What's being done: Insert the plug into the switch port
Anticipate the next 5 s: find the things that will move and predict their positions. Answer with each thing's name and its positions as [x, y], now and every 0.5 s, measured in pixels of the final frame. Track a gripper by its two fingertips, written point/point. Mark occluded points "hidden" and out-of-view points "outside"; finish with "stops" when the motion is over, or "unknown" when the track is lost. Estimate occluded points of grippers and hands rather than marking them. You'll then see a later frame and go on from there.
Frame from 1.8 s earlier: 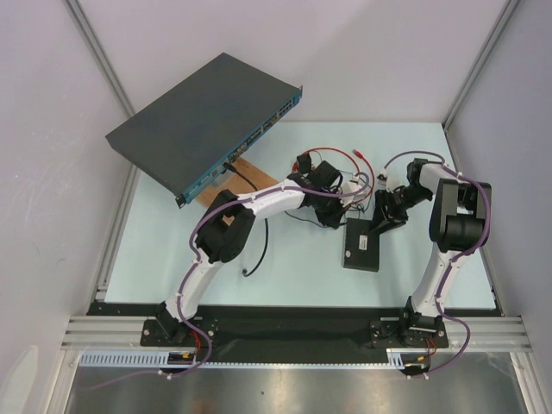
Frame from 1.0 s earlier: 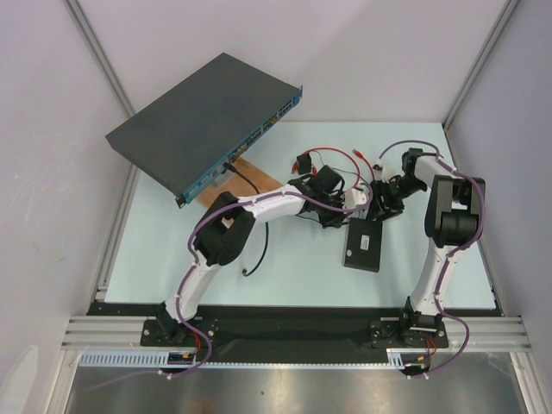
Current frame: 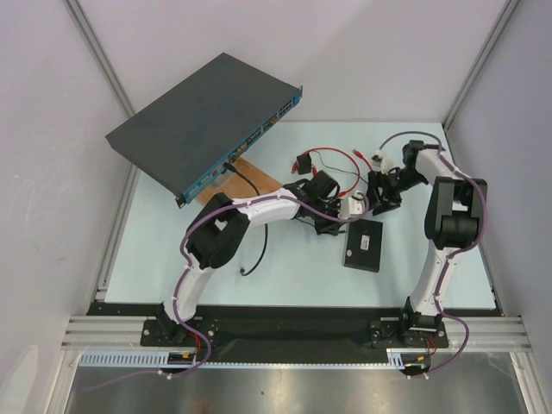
small black network switch: [363, 245] [375, 249] [375, 249] [374, 249] [366, 247] stops
robot's left gripper: [337, 234]/[337, 234] [349, 246]/[349, 246] [336, 241]/[336, 241] [339, 234]/[339, 234] [332, 235]/[332, 235] [328, 234]/[328, 234] stops
robot's right gripper: [362, 212]/[373, 214] [380, 227]/[391, 232] [369, 225]/[381, 230] [389, 230]/[404, 235] [365, 226]/[378, 228] [359, 225]/[370, 226] stops

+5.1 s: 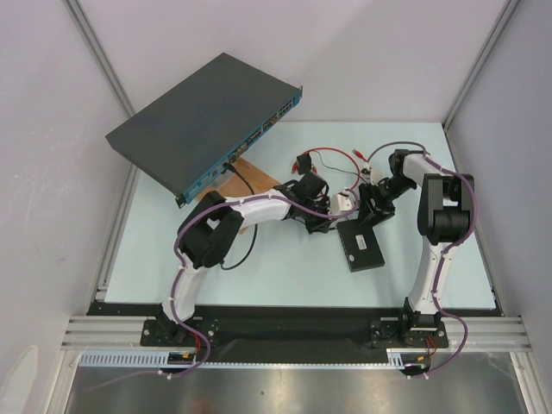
robot's left gripper: [327, 231]/[327, 231] [329, 230]/[329, 230] [329, 229]/[329, 229] [328, 229]/[328, 229] [329, 229]/[329, 229] [332, 226]/[332, 229] [330, 201]/[333, 212] [323, 190]/[327, 203] [313, 181]/[319, 194] [309, 180]/[316, 193] [308, 181]/[315, 194]
robot's right gripper: [358, 225]/[369, 226] [357, 224]/[368, 226] [359, 224]/[368, 226] [359, 225]/[367, 226] [358, 225]/[366, 225] [355, 224]/[363, 225] [362, 200]/[373, 201] [350, 167]/[360, 166] [360, 161]/[369, 161] [367, 162]/[376, 161] [366, 163]/[367, 163]

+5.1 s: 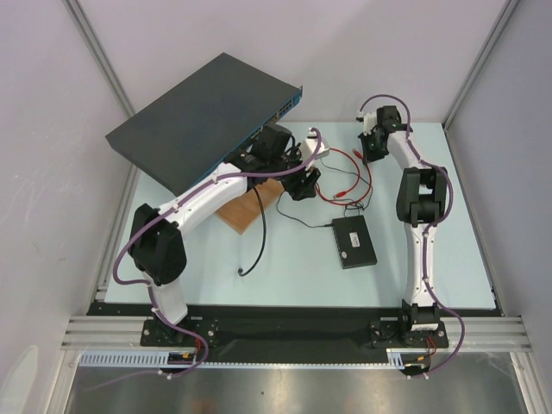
red ethernet cable: [348, 183] [364, 158] [374, 149] [372, 164] [362, 177] [351, 189] [332, 186] [322, 185] [321, 187] [320, 191] [319, 194]
robot's left gripper: [306, 179]/[315, 194] [298, 152]/[315, 170] [302, 147]/[319, 166] [306, 130]/[323, 151] [307, 132]/[323, 151] [305, 135]/[321, 153] [306, 112]/[320, 133] [313, 104]/[324, 121] [322, 102]/[329, 115] [329, 107]/[333, 117] [331, 119]/[332, 120]
robot's right gripper: [366, 163]/[366, 163] [387, 129]/[387, 129] [393, 108]/[393, 108] [387, 127]/[387, 127] [377, 156]/[377, 156] [369, 150]/[369, 150] [349, 137]/[349, 137] [340, 124]/[340, 124] [332, 128]/[332, 128] [328, 129]/[328, 129] [327, 132]/[327, 132]

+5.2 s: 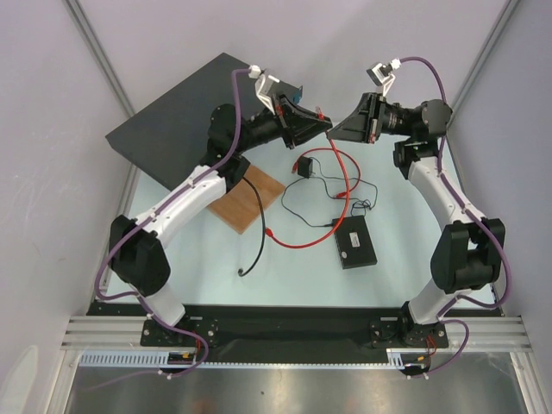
red ethernet cable: [319, 195] [325, 203] [317, 212] [304, 231] [301, 244] [298, 254] [296, 258] [290, 251] [289, 223] [294, 208] [294, 205]
robot's left gripper: [331, 121]/[331, 123] [326, 129]/[327, 131] [326, 142]/[327, 144] [334, 167]/[334, 168] [340, 193]/[339, 194] [339, 203]/[339, 203] [339, 211]/[338, 211] [338, 214]/[337, 215] [329, 176]/[331, 182] [309, 162]/[318, 180] [325, 181]/[330, 200]
robot's right gripper: [327, 134]/[327, 134] [327, 140]/[327, 140] [336, 142]/[336, 142] [356, 132]/[359, 121] [348, 174]/[348, 153] [341, 198]/[338, 179] [338, 201]/[335, 187] [336, 204]/[334, 196] [341, 203]/[341, 203] [347, 195]/[347, 195] [345, 189]/[345, 189]

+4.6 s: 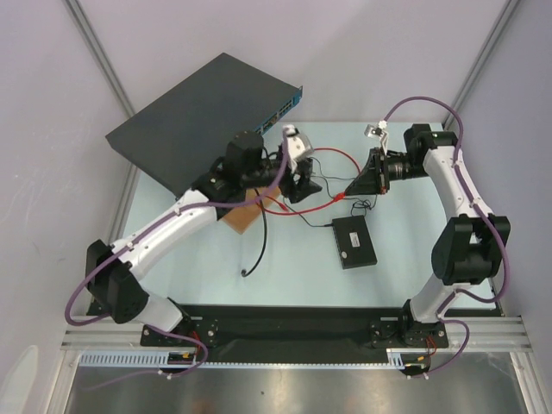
red ethernet cable: [295, 206] [294, 204] [295, 203] [297, 203] [295, 208] [283, 222] [287, 223] [291, 221] [292, 220] stops
thick black ethernet cable: [255, 220] [255, 220] [255, 220] [255, 220] [254, 219] [245, 212] stops
robot's left gripper: [312, 167]/[322, 188] [327, 185]/[330, 198] [331, 194]/[332, 197] [330, 195]/[331, 199] [327, 205]/[327, 205] [307, 240]/[307, 240] [317, 247]/[317, 247] [321, 243]/[321, 243] stops
robot's right gripper: [345, 192]/[345, 192] [345, 189]/[345, 189] [347, 189]/[347, 189] [347, 189]/[347, 189] [350, 185]/[349, 186] [366, 194]/[375, 199] [369, 215]/[382, 222] [368, 218]/[379, 225] [366, 219]/[377, 226] [362, 222]/[371, 228] [362, 223]/[368, 227]

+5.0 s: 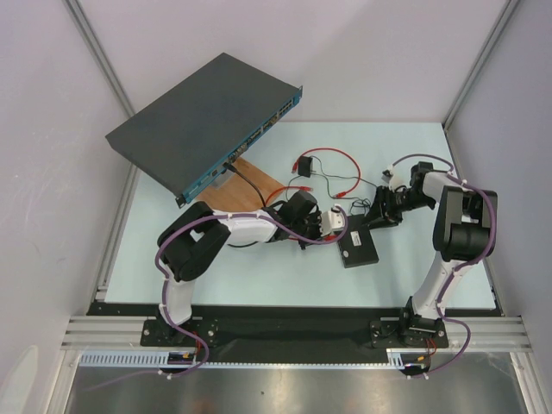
red ethernet cable: [333, 167] [333, 167] [332, 166] [332, 166] [332, 166] [332, 166] [332, 166] [333, 166] [339, 153] [346, 137] [354, 121]
thick black ethernet cable: [247, 210] [247, 211] [247, 212] [240, 216] [236, 215] [247, 218] [251, 219] stops
robot's left gripper: [322, 242]/[322, 242] [322, 243]/[322, 243] [323, 242]/[323, 242] [321, 242]/[321, 244] [317, 227]/[321, 245] [308, 191]/[315, 213] [299, 189]/[310, 210] [310, 193]/[316, 215] [345, 194]/[345, 218] [336, 167]/[343, 195] [328, 147]/[337, 177]
robot's right gripper: [362, 223]/[368, 227] [360, 223]/[364, 225] [358, 221]/[362, 222] [357, 225]/[361, 226] [366, 200]/[372, 203] [364, 160]/[373, 162] [357, 163]/[366, 164] [357, 169]/[361, 170] [364, 169]/[364, 169] [390, 132]/[390, 132] [381, 141]/[381, 141]

